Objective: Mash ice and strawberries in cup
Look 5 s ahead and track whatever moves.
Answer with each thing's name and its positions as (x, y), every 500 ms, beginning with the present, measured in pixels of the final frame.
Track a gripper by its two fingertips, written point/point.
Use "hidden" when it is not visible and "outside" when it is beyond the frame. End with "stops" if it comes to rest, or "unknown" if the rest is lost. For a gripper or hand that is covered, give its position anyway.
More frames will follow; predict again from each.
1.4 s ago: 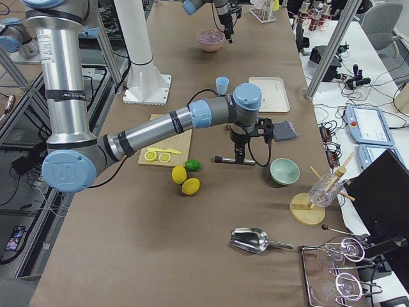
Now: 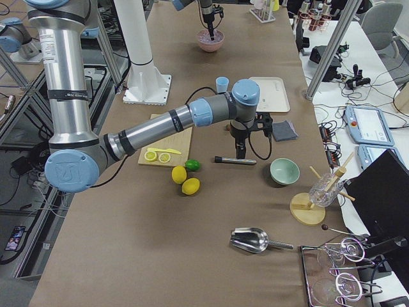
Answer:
clear ice cube: (210, 41) (210, 41) (210, 41) (210, 41) (209, 41) (208, 41) (208, 41) (214, 44) (220, 47) (226, 51) (224, 61)
robot's left gripper: (213, 34)/(214, 40) (212, 36)/(212, 42) (211, 38)/(212, 43) (212, 40)/(212, 44) (211, 41)/(211, 46) (210, 42)/(211, 46) (210, 41)/(210, 44) (212, 30)/(213, 32) (225, 33)/(225, 34) (228, 51)/(228, 52) (229, 67)/(229, 69)

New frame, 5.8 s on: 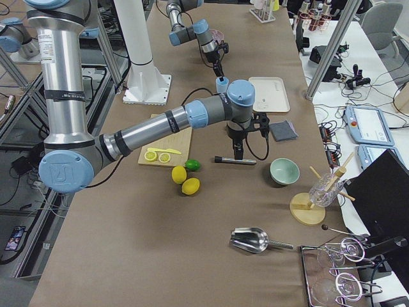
red strawberry: (228, 128) (228, 128) (228, 128) (228, 128) (228, 128) (228, 128) (228, 129) (229, 129) (233, 124) (237, 107) (234, 83)
robot's left gripper: (224, 77)/(223, 81) (228, 61)/(226, 67) (242, 31)/(241, 38) (251, 17)/(251, 24) (252, 14)/(252, 22) (253, 13)/(253, 21) (253, 13)/(253, 20) (252, 12)/(252, 20) (253, 10)/(253, 18) (253, 4)/(254, 11) outside/(251, 2)
robot's right gripper: (235, 140)/(237, 159) (240, 127)/(242, 145) (236, 110)/(238, 124) (229, 112)/(231, 125) (227, 117)/(228, 129) (226, 121)/(228, 133) (228, 121)/(230, 133) (228, 123)/(230, 134) (231, 126)/(232, 130) (240, 104)/(241, 109) (234, 77)/(235, 81)

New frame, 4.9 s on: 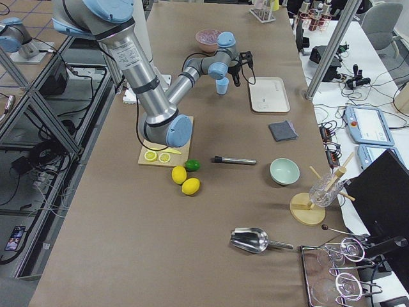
red strawberry: (238, 84) (226, 79) hidden hidden hidden hidden hidden hidden hidden hidden hidden
robot's right gripper: (237, 82)/(238, 86) (226, 76)/(227, 80) (221, 78)/(223, 82) (225, 74)/(228, 85) (243, 96)/(247, 108) (250, 139)/(253, 153) (252, 154)/(255, 169) (248, 153)/(250, 167) (246, 155)/(248, 169) (246, 160)/(247, 168) (254, 156)/(255, 160)

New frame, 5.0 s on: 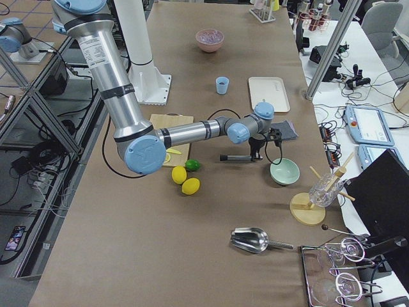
steel muddler with black tip: (241, 158) (247, 131) (252, 104) (248, 83) (242, 74) (237, 69) (233, 64) (230, 65) (229, 69) (228, 71) (232, 65)
robot's left gripper: outside/(250, 1) outside/(248, 0) outside outside/(241, 0) outside stops
robot's right gripper: (254, 156)/(254, 160) (270, 121)/(271, 126) (265, 94)/(268, 98) (257, 72)/(260, 76) (241, 53)/(245, 56) (233, 50)/(237, 53) (236, 51)/(240, 53) (235, 55)/(238, 58) (232, 61)/(235, 64) (233, 60)/(237, 63) (241, 49)/(245, 52)

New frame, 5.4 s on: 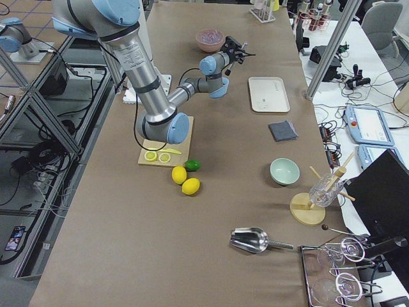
steel muddler with black tip: (236, 59) (234, 65) (232, 69) (233, 69) (241, 63) (254, 67) (261, 80) (256, 109) (245, 146) (239, 160) (236, 162)
robot's right gripper: (241, 50)/(244, 53) (237, 57)/(241, 60) (238, 62)/(241, 65) (238, 62)/(241, 65) (246, 45)/(250, 48) (262, 49)/(265, 52) (273, 84)/(275, 88) (268, 128)/(269, 132) (256, 156)/(256, 161) (249, 162)/(249, 167) (244, 163)/(244, 168)

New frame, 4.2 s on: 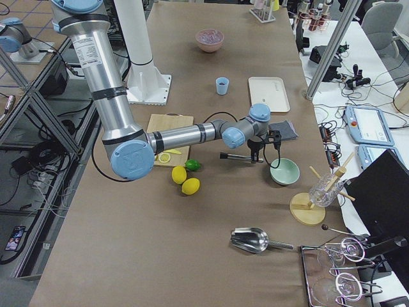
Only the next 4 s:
steel muddler with black tip: (242, 158) (238, 160) (235, 163) stops
robot's left gripper: outside/(243, 4) outside/(243, 6) outside/(243, 6) outside/(243, 6) outside outside outside stops
robot's right gripper: (253, 159)/(254, 163) (247, 164)/(247, 168) (244, 161)/(244, 168) (245, 149)/(246, 163) (242, 158)/(245, 176) (225, 187)/(225, 209) (213, 199)/(210, 223) (211, 200)/(208, 224) (212, 201)/(208, 226)

